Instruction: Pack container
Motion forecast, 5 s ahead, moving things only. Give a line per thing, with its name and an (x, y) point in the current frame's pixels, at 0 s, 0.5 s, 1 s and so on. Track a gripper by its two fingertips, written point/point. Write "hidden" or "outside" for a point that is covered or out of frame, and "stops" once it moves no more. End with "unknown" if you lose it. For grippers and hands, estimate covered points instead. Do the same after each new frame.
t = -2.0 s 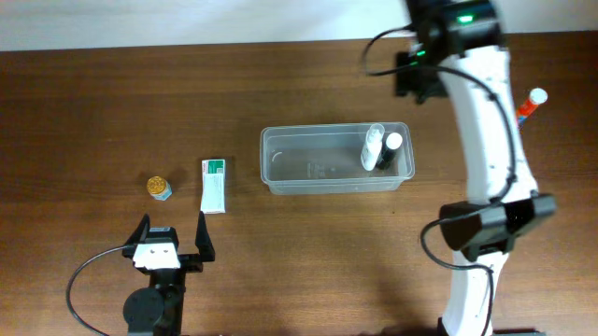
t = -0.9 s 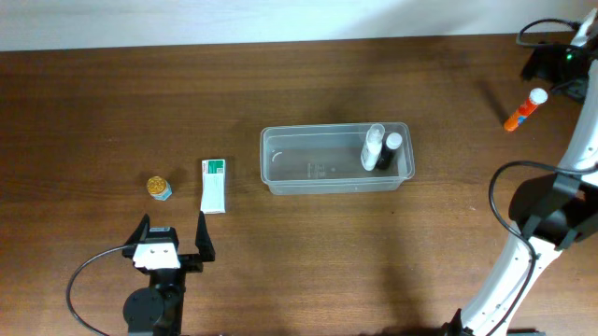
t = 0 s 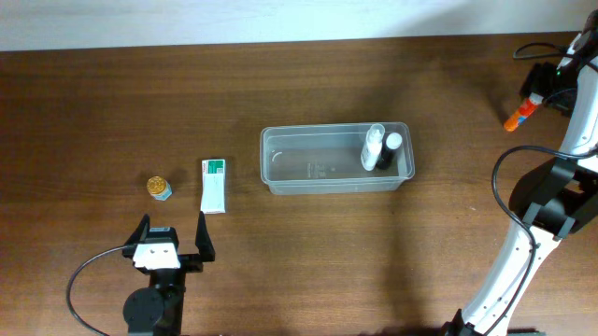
orange tube with white cap: (525, 109) (525, 109) (525, 109) (525, 109) (525, 109) (521, 110) (517, 112) (522, 102) (491, 98) (449, 127) (423, 149)
robot's right gripper: (524, 96)/(557, 110) (526, 97)/(549, 107) (522, 96)/(542, 104) (518, 101)/(535, 108) (521, 100)/(534, 105) (524, 101)/(531, 104) (519, 106)/(525, 108) (526, 91)/(532, 94) (496, 75)/(503, 77) (450, 138)/(458, 138) (418, 144)/(425, 144)

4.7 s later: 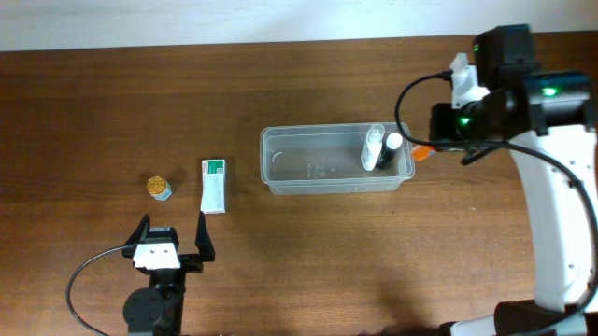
orange tube with white cap: (435, 146) (416, 152) (408, 158) (400, 164) (399, 164) (397, 163) stops
robot's right gripper: (431, 138)/(439, 138) (413, 146)/(420, 146) (406, 148)/(413, 148) (391, 156)/(400, 155) (390, 156)/(400, 155) (388, 154)/(401, 153) (402, 129)/(419, 128) (472, 117)/(500, 123) (515, 134)/(568, 163) stops

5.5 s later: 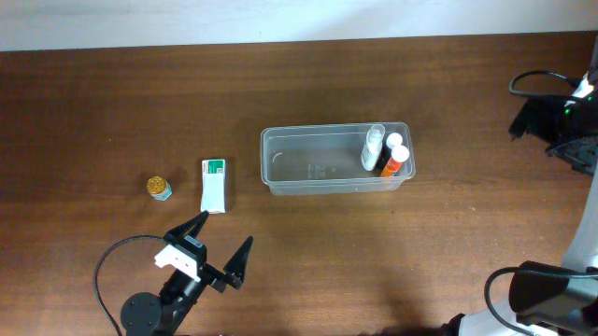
robot's left gripper: (208, 213)/(249, 237) (200, 200)/(244, 216) (181, 181)/(226, 182) (184, 188)/(227, 183) (187, 191)/(229, 186) (187, 194)/(229, 190) (186, 191)/(229, 187) (188, 198)/(230, 194) (189, 197)/(230, 193) (190, 201)/(231, 197) (194, 200)/(225, 196)

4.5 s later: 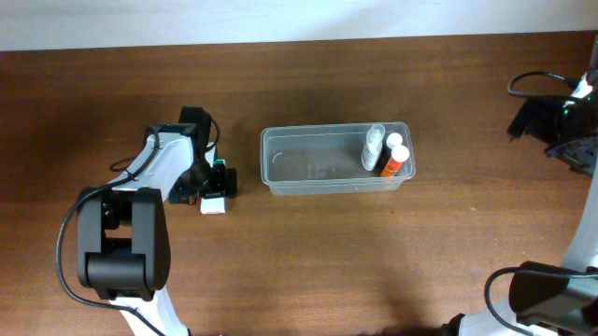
white and green box: (213, 186) (211, 186) (209, 187) (206, 181) (208, 146) (260, 132) (295, 129) (318, 133) (328, 142) (329, 152) (330, 163)
robot's left gripper: (190, 201)/(231, 197) (194, 200)/(225, 196) (199, 199)/(219, 197) (198, 201)/(217, 199) (190, 151)/(211, 149) (243, 131)/(263, 135) (299, 136)/(315, 150) (309, 126)/(323, 143) (313, 133)/(324, 150) (317, 127)/(327, 149) (317, 123)/(329, 153)

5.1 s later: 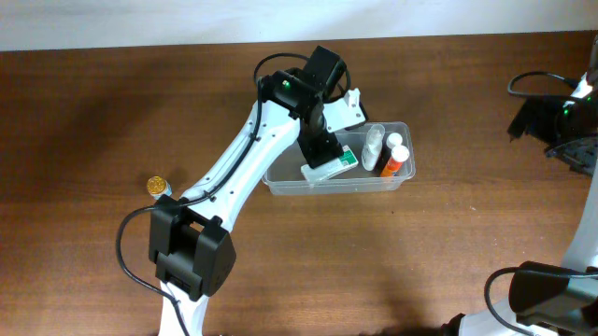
robot's left gripper: (314, 121)/(330, 158) (265, 103)/(294, 138) (191, 116)/(237, 125) (142, 151)/(189, 143) (149, 158)/(194, 150) (132, 167)/(178, 155) (139, 186)/(183, 175) (142, 186)/(185, 175) (139, 199)/(180, 185) (140, 200)/(180, 185) (145, 196)/(176, 184)

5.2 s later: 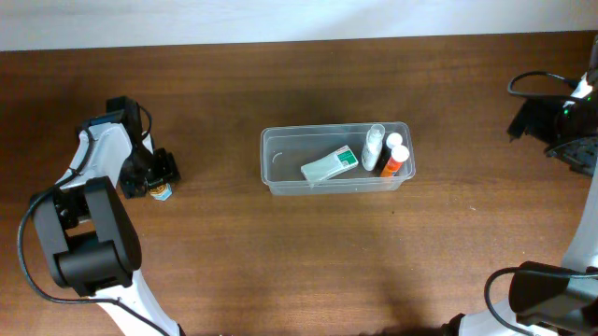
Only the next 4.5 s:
small jar with gold lid: (159, 189) (159, 189) (159, 189) (160, 189) (159, 189) (161, 184) (167, 168) (181, 153) (230, 146) (278, 139)
robot's left gripper: (146, 193)/(175, 182) (148, 192)/(172, 182) (151, 191)/(169, 185) (152, 191)/(168, 185) (153, 193)/(168, 187) (151, 190)/(166, 184) (146, 174)/(162, 168) (177, 152)/(194, 148) (225, 134)/(242, 133) (273, 134)/(290, 135)

